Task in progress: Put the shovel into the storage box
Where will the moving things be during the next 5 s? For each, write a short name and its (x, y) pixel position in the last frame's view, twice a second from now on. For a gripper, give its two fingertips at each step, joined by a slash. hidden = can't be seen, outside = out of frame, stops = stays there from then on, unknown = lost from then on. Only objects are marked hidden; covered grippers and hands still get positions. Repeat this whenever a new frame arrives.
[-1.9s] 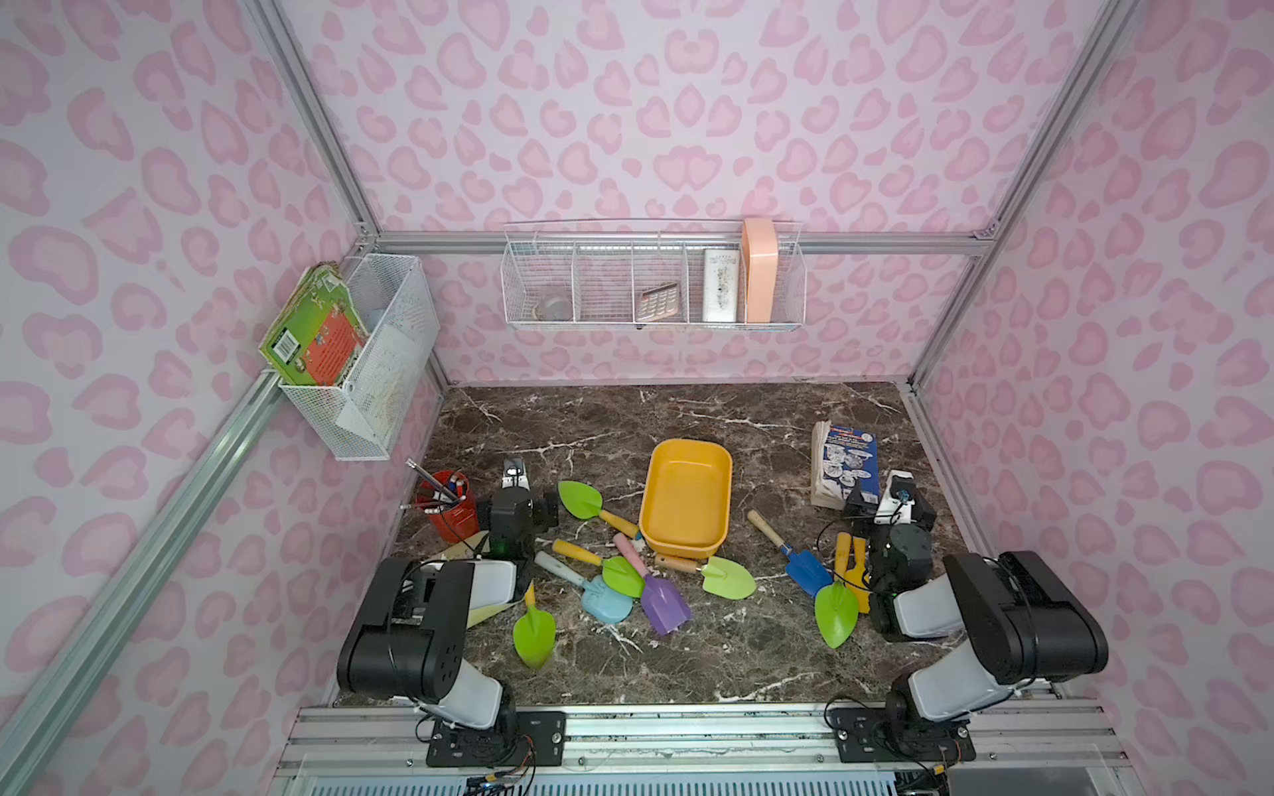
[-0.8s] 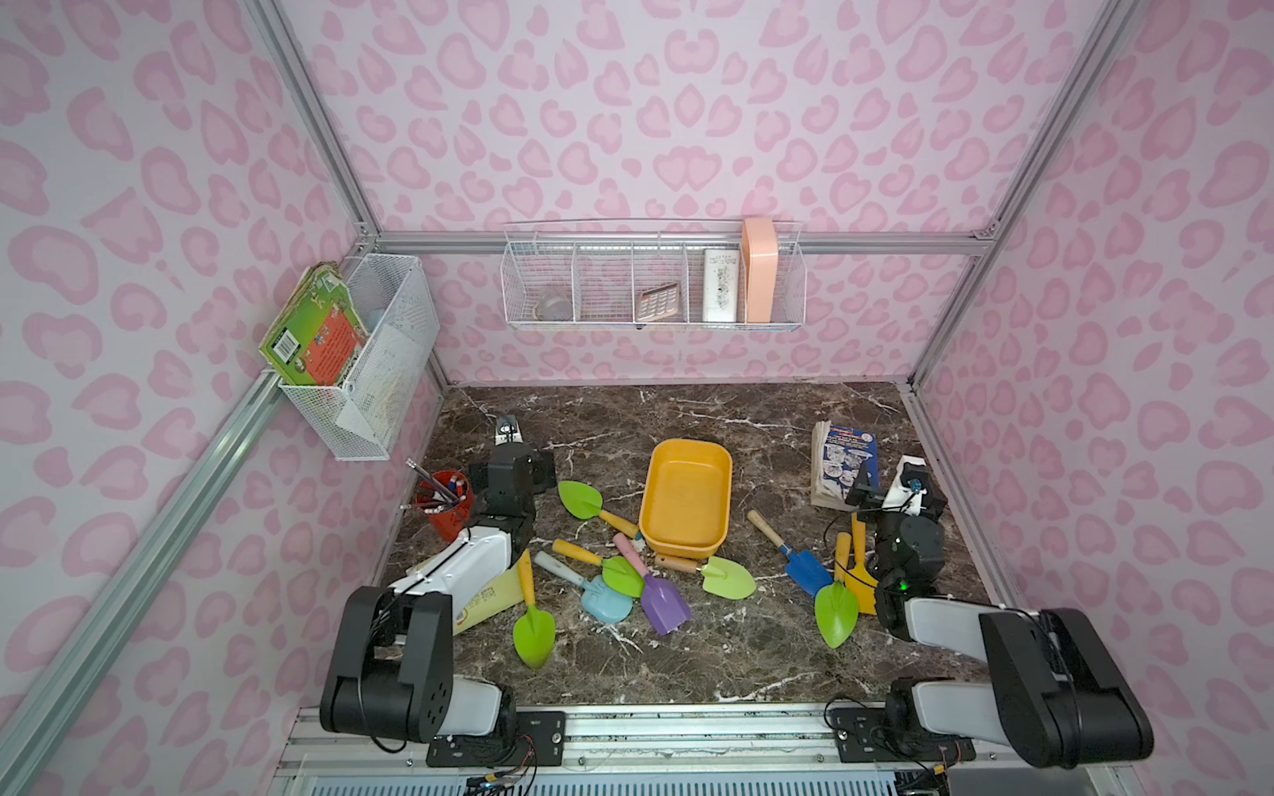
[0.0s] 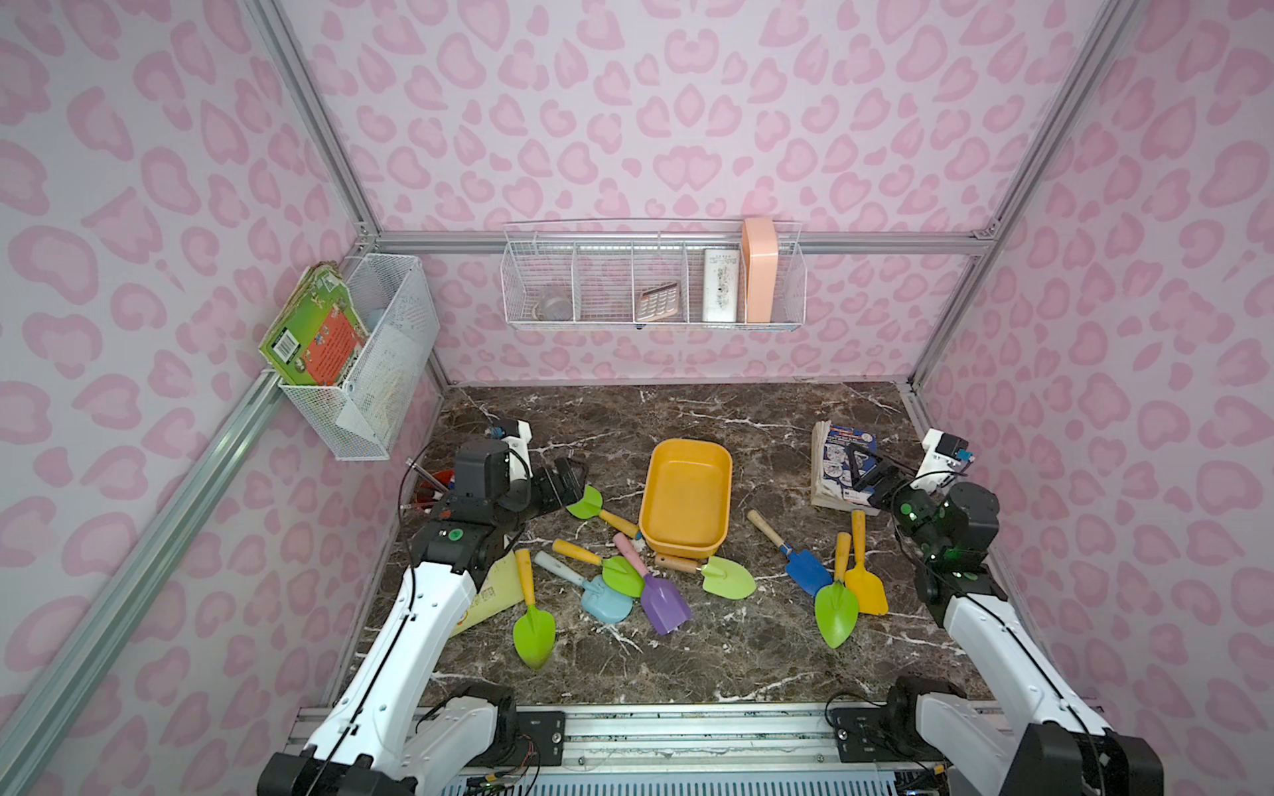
blue shovel with wooden handle: (794, 557) (794, 557) (794, 557) (794, 557) (796, 557) (778, 557) (772, 511) (721, 486) (709, 497) (706, 510) (704, 512)
robot's left gripper: (549, 482)/(587, 468) (591, 533)/(628, 528) (615, 528)/(647, 521) (634, 509)/(657, 504) (642, 509)/(656, 506) (648, 511)/(658, 509) (643, 512)/(649, 511) stops
robot's right gripper: (851, 446)/(880, 458) (795, 484)/(822, 489) (771, 524)/(800, 525) (759, 530)/(781, 528) (760, 531)/(774, 529) (758, 515)/(766, 514) (756, 468)/(763, 467) (710, 442)/(717, 442) (699, 455)/(705, 456) (700, 469)/(707, 470) (697, 466)/(714, 469)

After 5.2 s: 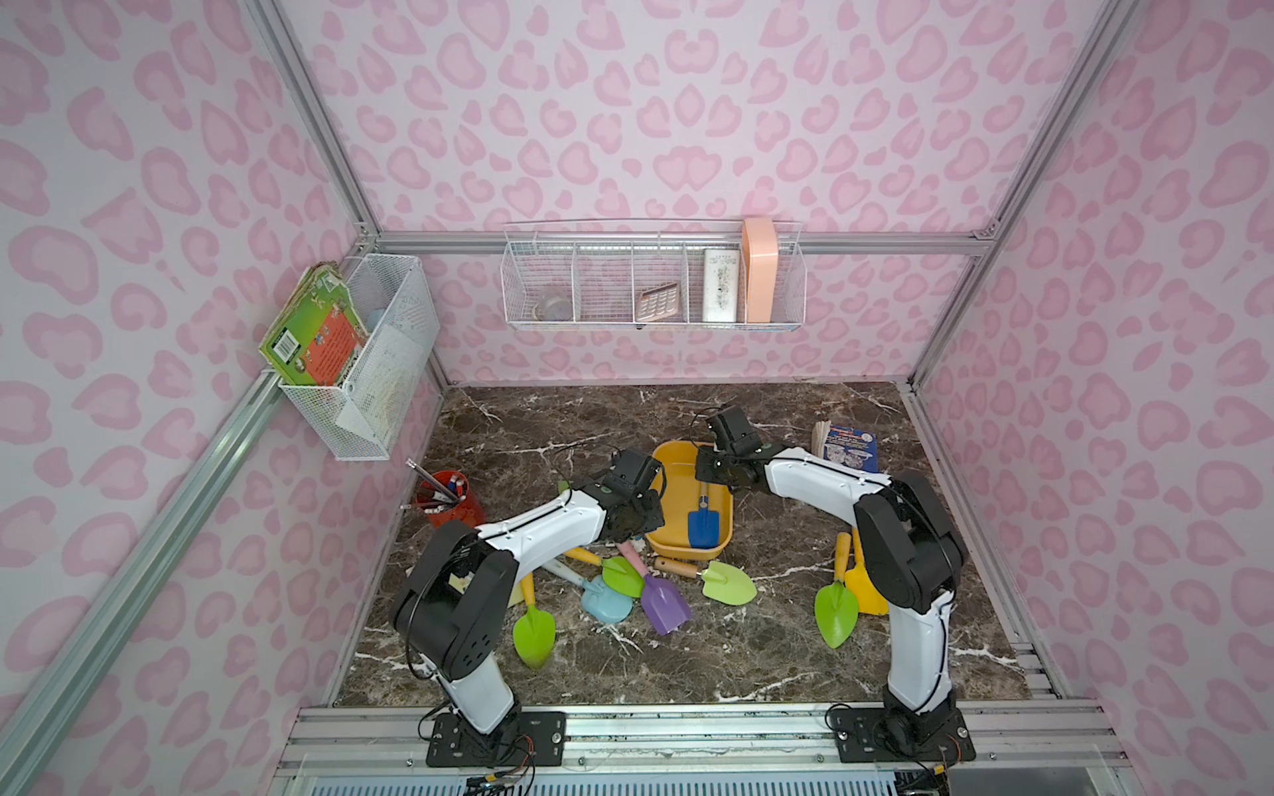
green shovel with yellow handle: (532, 619) (532, 619) (532, 619) (532, 619) (532, 619) (532, 619) (532, 619) (543, 613) (538, 598) (590, 548) (643, 511)
robot's left gripper: (643, 519)/(651, 517) (638, 505)/(660, 500) (597, 519)/(630, 515) (528, 573)/(567, 562) (513, 608)/(543, 594) (516, 606)/(540, 593) (527, 600)/(545, 591) (534, 601)/(543, 596) (526, 576)/(536, 572) (587, 528)/(597, 527) (656, 485)/(666, 486)
robot's right gripper: (697, 464)/(714, 466) (696, 453)/(713, 454) (700, 482)/(720, 479) (675, 529)/(689, 519) (662, 561)/(674, 547) (658, 573)/(670, 560) (655, 567)/(667, 554) (655, 561)/(668, 548) (661, 552)/(674, 539) (688, 534)/(702, 523) (728, 524)/(745, 520)

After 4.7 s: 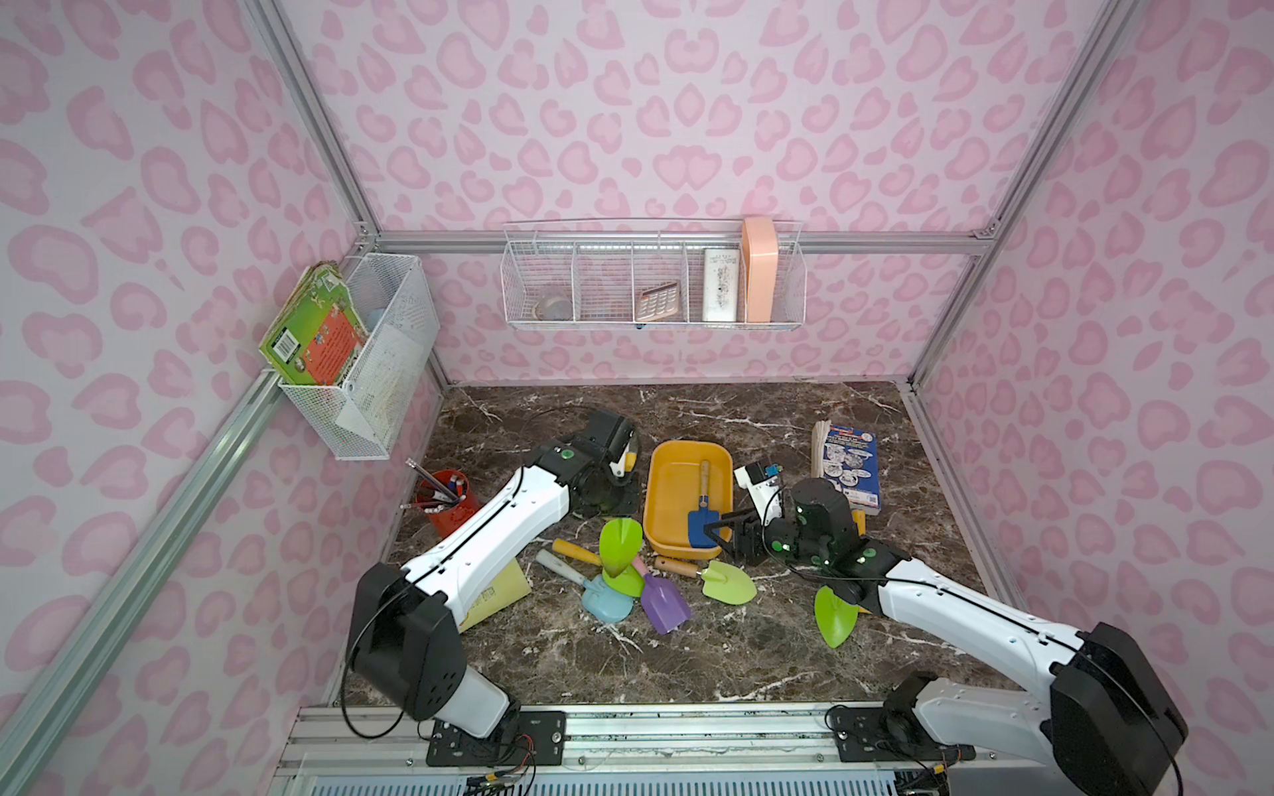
green shovel with yellow handle: (623, 523) (660, 501) (677, 499) (673, 509) stops
robot's left gripper: (623, 505)/(633, 505) (673, 475)/(682, 476) (678, 484)/(687, 485) (672, 492)/(681, 493) (670, 478)/(685, 480) (650, 491)/(666, 492) (622, 511)/(639, 512) (599, 528)/(617, 527) (587, 537)/(612, 535) (617, 547)/(643, 547) (651, 556)/(675, 560)
robot's right gripper: (705, 529)/(720, 521) (739, 521)/(757, 520) (739, 524)/(757, 526) (733, 515)/(750, 517) (725, 504)/(741, 508) (724, 494)/(733, 496) (725, 489)/(733, 491) (721, 484)/(730, 486) (731, 475)/(745, 477) (771, 502)/(793, 506) (824, 551)/(847, 561)

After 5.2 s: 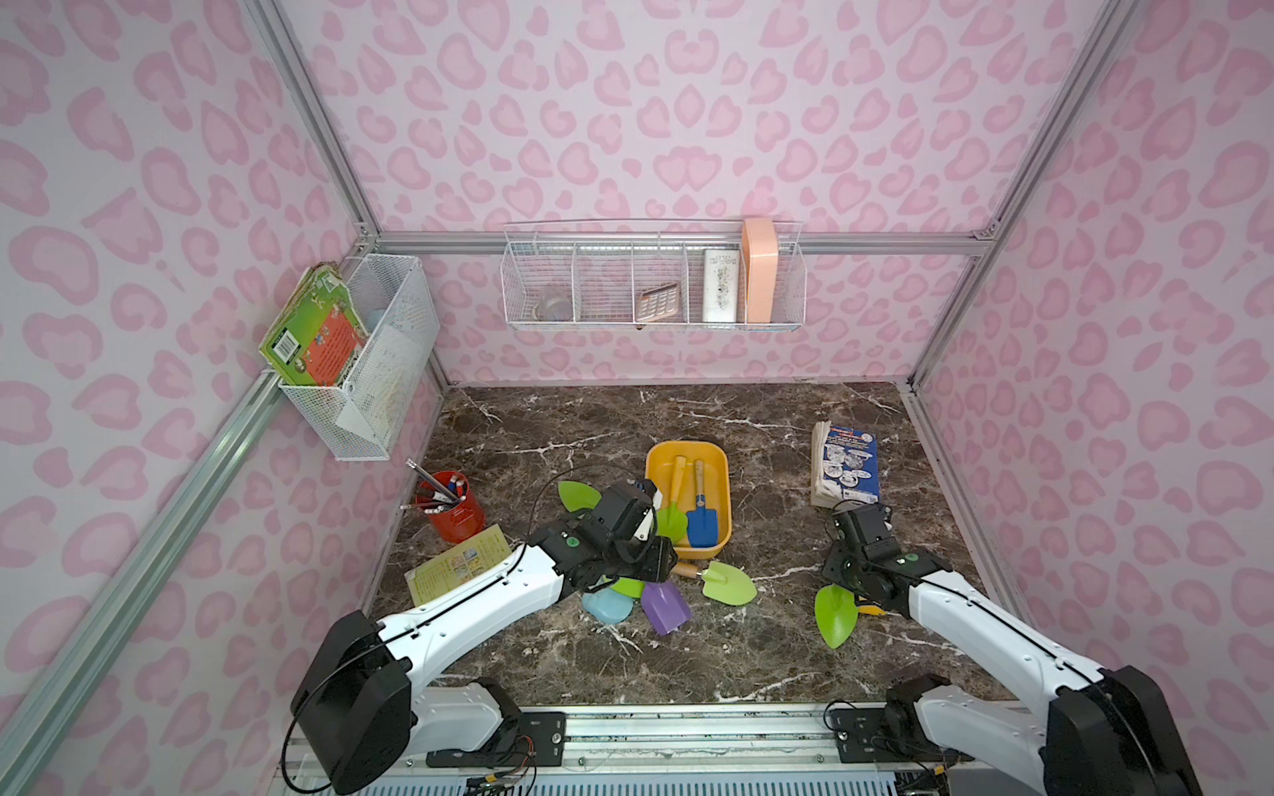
green shovel with yellow handle: (836, 599) (836, 599) (836, 595) (830, 567) (776, 519) (713, 484) (693, 495) (689, 502) stops
robot's left gripper: (653, 556)/(677, 560) (653, 557)/(676, 561) (650, 561)/(673, 564) (636, 553)/(661, 554) (603, 549)/(628, 546) (594, 552)/(619, 547) (591, 558)/(617, 553) (591, 558)/(616, 554) (593, 559)/(617, 554) (613, 556)/(642, 554) (672, 561)/(699, 568)
robot's right gripper: (832, 561)/(853, 571) (835, 572)/(852, 580) (839, 571)/(847, 575) (830, 540)/(837, 543) (772, 492)/(779, 494) (706, 458)/(713, 459) (686, 471)/(693, 472) (682, 486)/(690, 487) (679, 474)/(696, 476) (695, 480)/(717, 482) (757, 493)/(782, 500)

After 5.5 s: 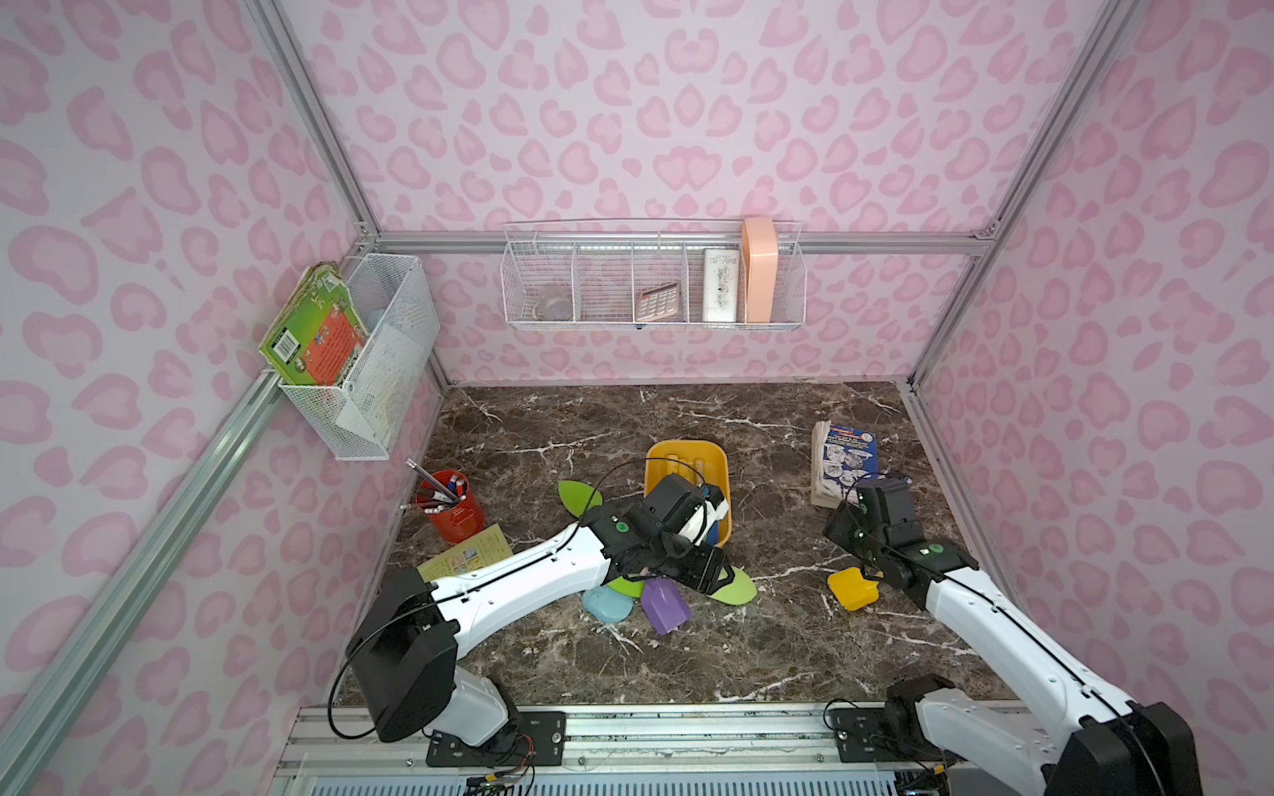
yellow shovel: (866, 583) (866, 583) (866, 583) (866, 583) (866, 583) (868, 583) (810, 529) (729, 496) (710, 491) (709, 498) (708, 503)
robot's left gripper: (705, 566)/(732, 578) (701, 563)/(728, 575) (701, 563)/(728, 574) (696, 569)/(723, 579) (693, 569)/(720, 579) (690, 562)/(717, 571) (637, 546)/(665, 545) (600, 545)/(629, 539) stops
robot's right gripper: (830, 516)/(858, 533) (892, 552)/(920, 582) (878, 562)/(902, 588) (877, 560)/(898, 582) (880, 568)/(891, 579) (878, 561)/(882, 566) (812, 501)/(818, 504) (725, 466)/(731, 468) (703, 470)/(709, 471) stops

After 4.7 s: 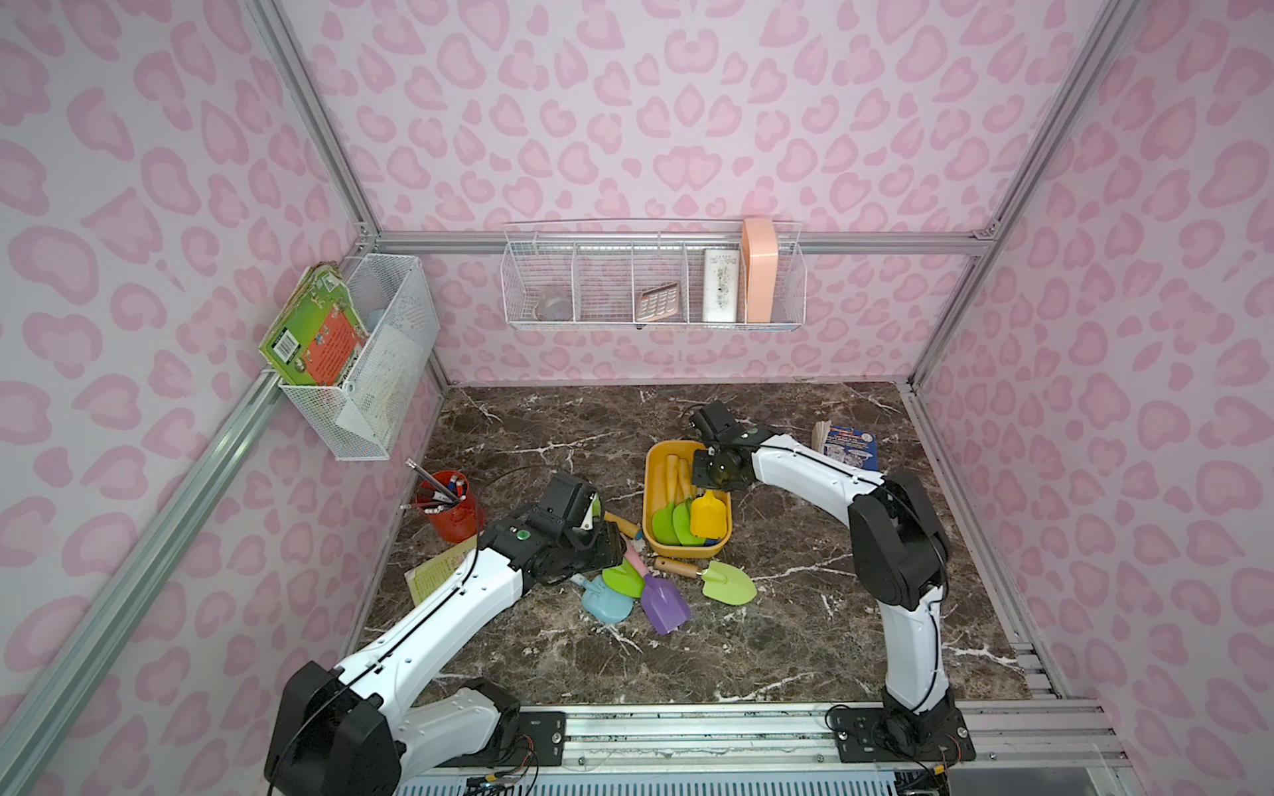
robot's left gripper: (598, 553)/(626, 547) (597, 553)/(625, 547) (597, 554)/(625, 548) (597, 556)/(625, 549) (598, 556)/(625, 550) (586, 554)/(616, 546) (554, 579)/(585, 566) (562, 596)/(587, 580) (565, 589)/(587, 574) (567, 592)/(585, 580) (567, 588)/(576, 582)
robot's right gripper: (704, 477)/(713, 478) (706, 473)/(717, 474) (708, 468)/(715, 469) (705, 482)/(714, 483) (703, 484)/(711, 485) (703, 481)/(716, 482) (680, 512)/(692, 508) (682, 541)/(693, 534) stops

